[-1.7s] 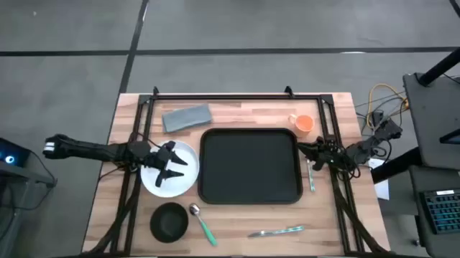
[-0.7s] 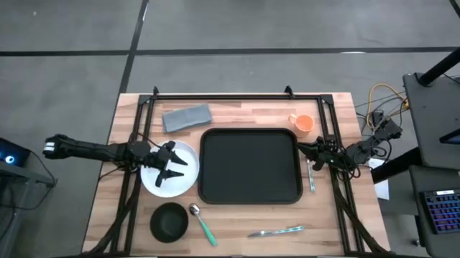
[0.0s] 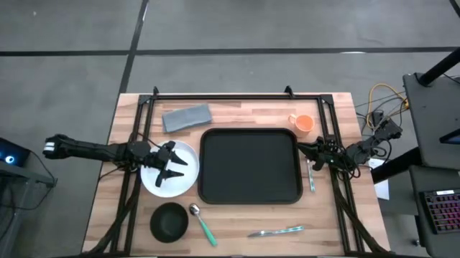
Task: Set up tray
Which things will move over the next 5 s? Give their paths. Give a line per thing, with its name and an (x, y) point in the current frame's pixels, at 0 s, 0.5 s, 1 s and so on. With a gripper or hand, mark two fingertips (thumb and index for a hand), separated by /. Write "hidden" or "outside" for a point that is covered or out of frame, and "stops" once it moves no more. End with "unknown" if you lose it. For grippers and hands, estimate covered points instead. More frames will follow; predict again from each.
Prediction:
robot's left gripper: (187, 166)/(185, 175) (187, 166)/(185, 175) (188, 165)/(186, 174) (188, 162)/(187, 170) (192, 146)/(193, 156) (207, 145)/(208, 155) (212, 145)/(213, 155) stops
robot's right gripper: (297, 145)/(297, 144) (297, 145)/(297, 144) (297, 145)/(297, 144) (298, 142)/(298, 140) (306, 128)/(311, 119) (318, 97)/(332, 89) (313, 95)/(324, 86) (318, 110)/(326, 103) (308, 116)/(317, 107) (298, 128)/(304, 118) (297, 131)/(303, 122)

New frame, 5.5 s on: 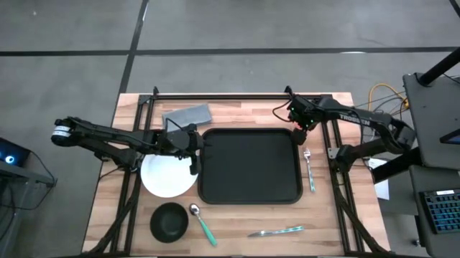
orange mug: (303, 125) (300, 131) (297, 138) (262, 158) (235, 164) (226, 159) (223, 154) (224, 147) (226, 148) (226, 148) (222, 144)
robot's left gripper: (212, 146)/(214, 155) (212, 146)/(214, 155) (215, 149)/(215, 159) (218, 144)/(218, 156) (217, 145)/(218, 157) (216, 152)/(215, 164) (215, 145)/(217, 153) (214, 141)/(216, 148) (215, 144)/(215, 145) (215, 144)/(215, 145) (211, 142)/(211, 143)
robot's right gripper: (297, 134)/(303, 126) (300, 131)/(300, 130) (305, 136)/(305, 136) (266, 177)/(265, 176) (242, 170)/(242, 170) (235, 167)/(235, 167) (233, 160)/(232, 160) (234, 155)/(234, 155) (234, 157)/(234, 157) (234, 157)/(234, 156) (243, 137)/(242, 128)

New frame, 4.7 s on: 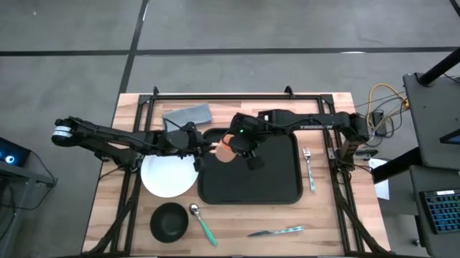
orange mug: (226, 148) (219, 142) (213, 135) stops
robot's left gripper: (214, 144)/(214, 146) (207, 141)/(207, 142) (200, 137)/(200, 139) (202, 139)/(203, 140) (202, 139)/(206, 145) (198, 138)/(201, 145) (185, 161)/(190, 166) (189, 178)/(195, 183) (187, 185)/(194, 189) (187, 184)/(193, 188) (190, 184)/(190, 185)
robot's right gripper: (236, 155)/(235, 152) (250, 132)/(250, 121) (259, 132)/(260, 121) (258, 134)/(259, 123) (260, 134)/(261, 123) (239, 161)/(238, 149) (239, 162)/(238, 151) (245, 152)/(244, 141) (249, 159)/(248, 148) (250, 164)/(248, 153) (250, 164)/(248, 153)

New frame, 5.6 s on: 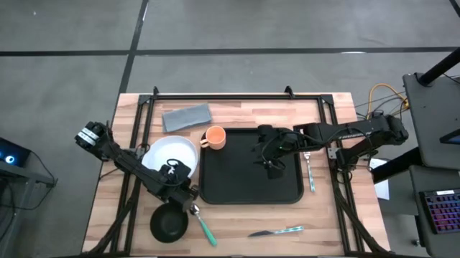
white plate: (169, 164) (170, 162) (174, 160) (194, 159) (214, 159) (219, 159) (222, 159) (226, 158) (247, 146) (252, 153) (252, 159)
robot's left gripper: (189, 178)/(189, 178) (185, 174)/(185, 174) (193, 177)/(193, 177) (218, 187)/(218, 187) (223, 188)/(223, 188) (224, 189)/(224, 189) (225, 191)/(225, 191) (225, 190)/(225, 190) (224, 186)/(225, 192) (220, 181)/(222, 190) (219, 180)/(221, 189)
robot's right gripper: (254, 162)/(252, 151) (264, 151)/(263, 140) (271, 143)/(273, 130) (272, 136)/(274, 124) (245, 131)/(250, 120) (230, 133)/(235, 122) (230, 133)/(232, 127) (234, 130)/(234, 130) (255, 119)/(255, 119) (266, 124)/(266, 124) (262, 134)/(262, 133)

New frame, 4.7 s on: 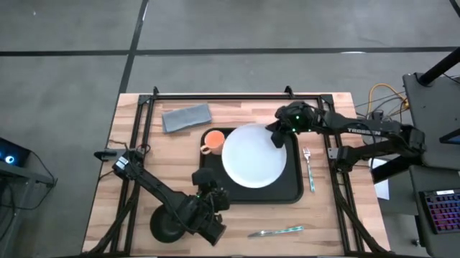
white plate: (254, 156) (251, 161) (247, 165) stops
black bowl: (169, 222) (169, 222) (169, 222) (169, 222) (169, 222) (169, 222) (169, 222) (169, 222) (171, 220) (183, 212) (204, 187)
robot's left gripper: (220, 181)/(221, 190) (218, 180)/(220, 189) (216, 181)/(218, 190) (215, 182)/(218, 191) (215, 184)/(217, 193) (198, 201)/(202, 209) (172, 206)/(177, 213) (156, 205)/(161, 211) (152, 211)/(157, 216) (162, 214)/(162, 214) (198, 168)/(198, 168)
robot's right gripper: (266, 128)/(266, 128) (260, 136)/(260, 136) (257, 139)/(257, 139) (253, 138)/(253, 138) (254, 141)/(256, 138) (269, 136)/(272, 128) (276, 146)/(278, 136) stops

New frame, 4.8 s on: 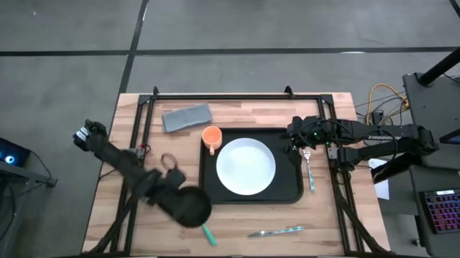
black bowl: (190, 206) (224, 158) (241, 156) (244, 158) stops
human hand: outside outside outside outside outside outside outside outside (178, 251)/(171, 243) outside (184, 255)/(183, 249)
robot's left gripper: (180, 191)/(180, 191) (213, 145)/(213, 145) (232, 142)/(232, 142) (234, 146)/(234, 146) (237, 145)/(238, 146) (239, 131)/(242, 134) (206, 94)/(209, 97) (201, 84)/(202, 88) (200, 93)/(199, 97) (208, 105)/(208, 108) (210, 108)/(210, 112)
robot's right gripper: (275, 149)/(277, 139) (284, 147)/(286, 136) (289, 146)/(291, 135) (289, 145)/(291, 135) (289, 145)/(291, 134) (289, 145)/(291, 135) (288, 145)/(290, 134) (278, 144)/(280, 132) (279, 158)/(278, 146) (275, 145)/(276, 137) (276, 146)/(276, 137)

